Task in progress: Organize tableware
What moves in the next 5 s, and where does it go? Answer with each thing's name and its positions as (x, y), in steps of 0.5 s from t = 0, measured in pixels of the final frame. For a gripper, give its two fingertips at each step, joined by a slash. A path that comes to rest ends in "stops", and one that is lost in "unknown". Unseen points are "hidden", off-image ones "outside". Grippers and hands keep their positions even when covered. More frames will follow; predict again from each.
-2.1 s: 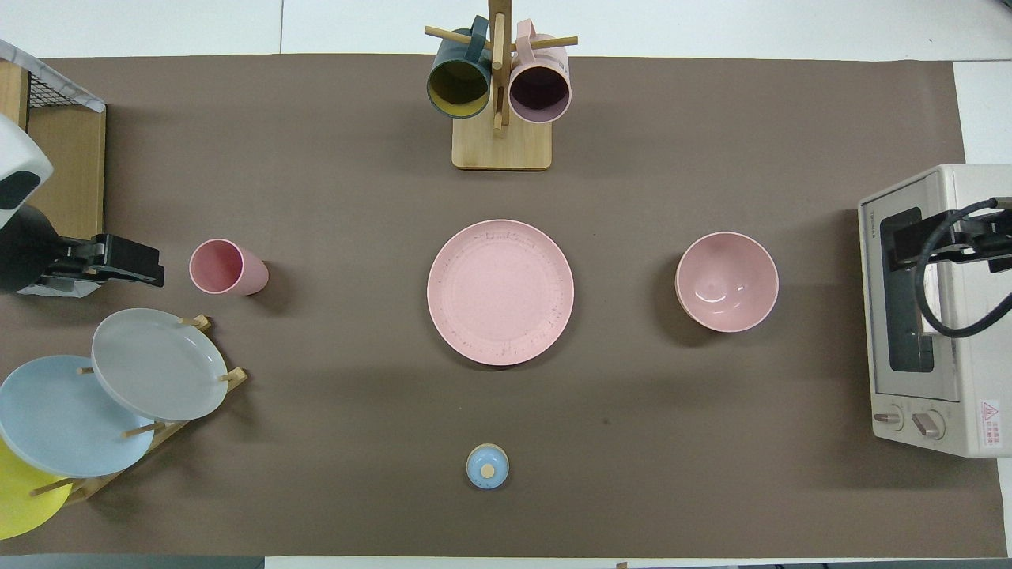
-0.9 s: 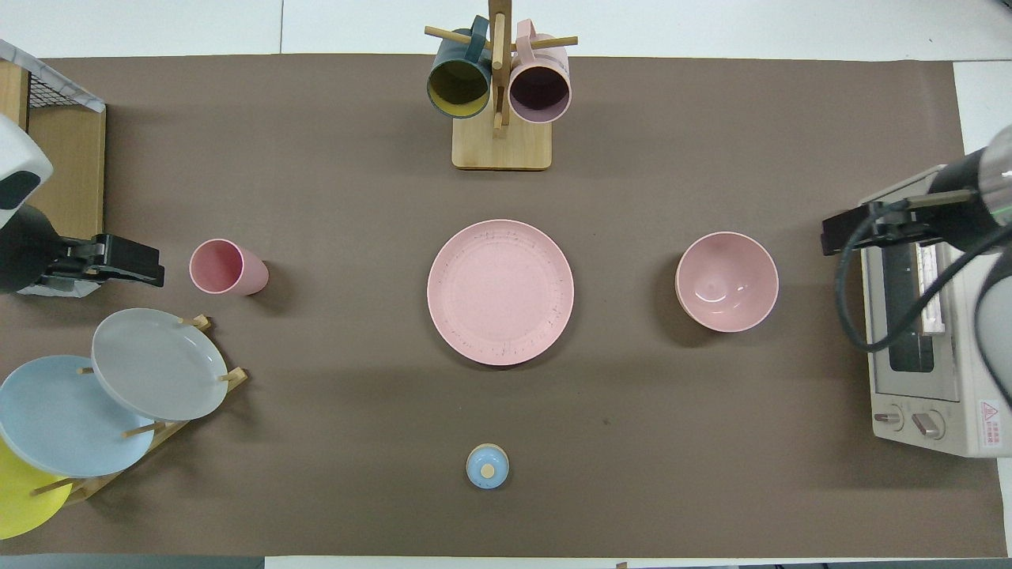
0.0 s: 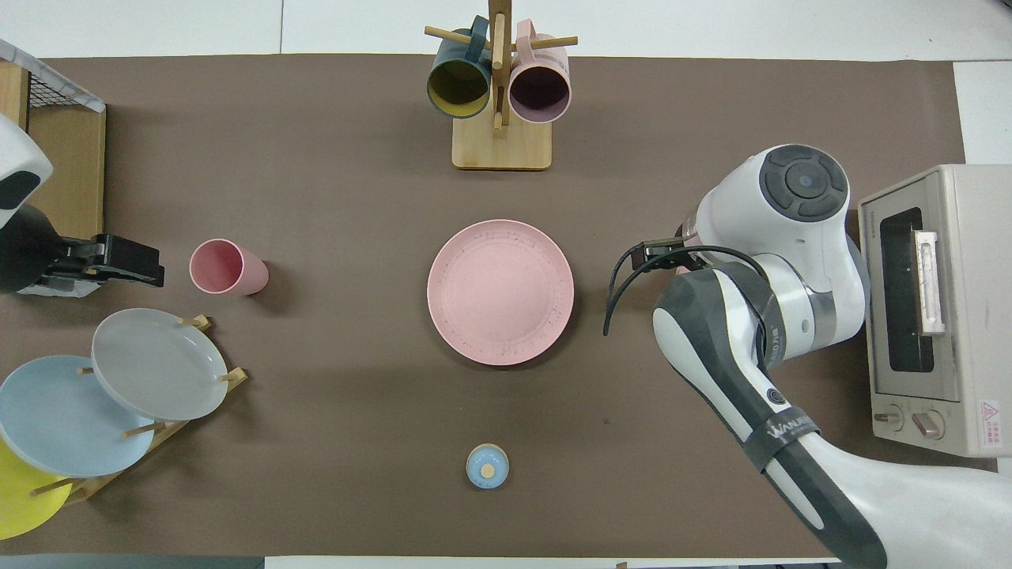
robot's left gripper: (154, 274)/(67, 279) (154, 274)/(67, 279) (154, 275)/(68, 280) (184, 268)/(103, 276) (188, 271)/(108, 279) (189, 271)/(109, 278) (245, 239)/(180, 246) (261, 248)/(200, 256) (270, 259)/(213, 268) (257, 268)/(239, 270) (241, 261)/(238, 261)
robot's right gripper: (701, 262)/(646, 266) (695, 284)/(650, 288) (687, 290)/(655, 293) (680, 290)/(673, 291) (652, 291)/(650, 292) (527, 281)/(524, 281) (465, 295)/(463, 295) (452, 290)/(449, 290) (457, 294)/(455, 294) (475, 285)/(443, 286) (537, 251)/(469, 248)

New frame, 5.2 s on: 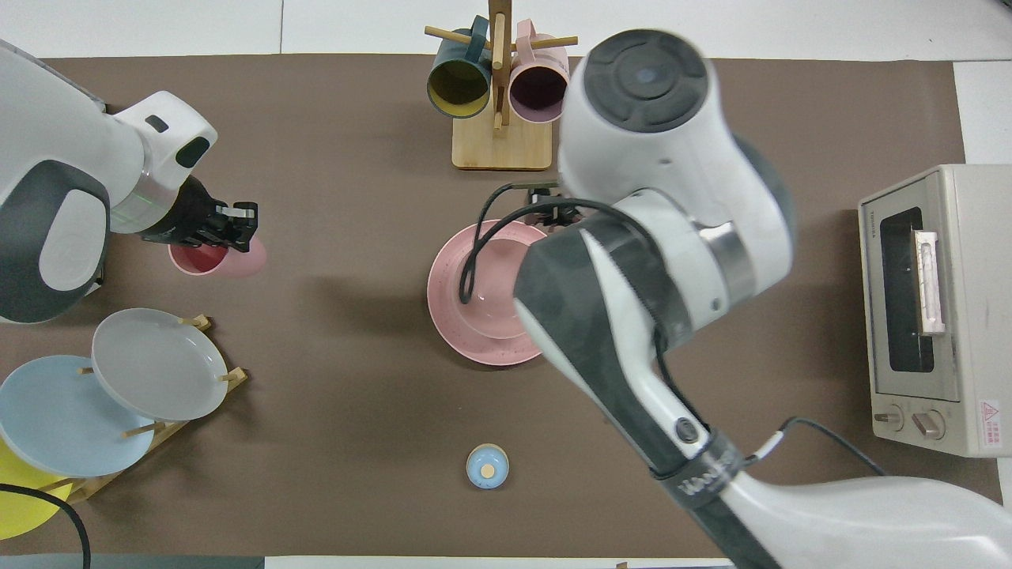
pink cup: (215, 250) (371, 269) hidden hidden hidden hidden hidden (500, 281) stops
robot's left gripper: (239, 243)/(236, 243) (402, 258)/(398, 259) (507, 269)/(504, 270) (523, 269)/(520, 270) (526, 266)/(523, 267) (522, 271)/(519, 272) (529, 270)/(505, 277) (538, 260)/(479, 278) (390, 227)/(313, 244) (200, 242)/(121, 251) (202, 265)/(124, 274)
robot's right gripper: (623, 226)/(550, 226) (825, 212)/(738, 213) (903, 233)/(815, 235) (905, 262)/(820, 264) (913, 261)/(829, 263) (925, 261)/(840, 261) (946, 261)/(861, 258) (957, 255)/(872, 251) (978, 250)/(892, 248) stops

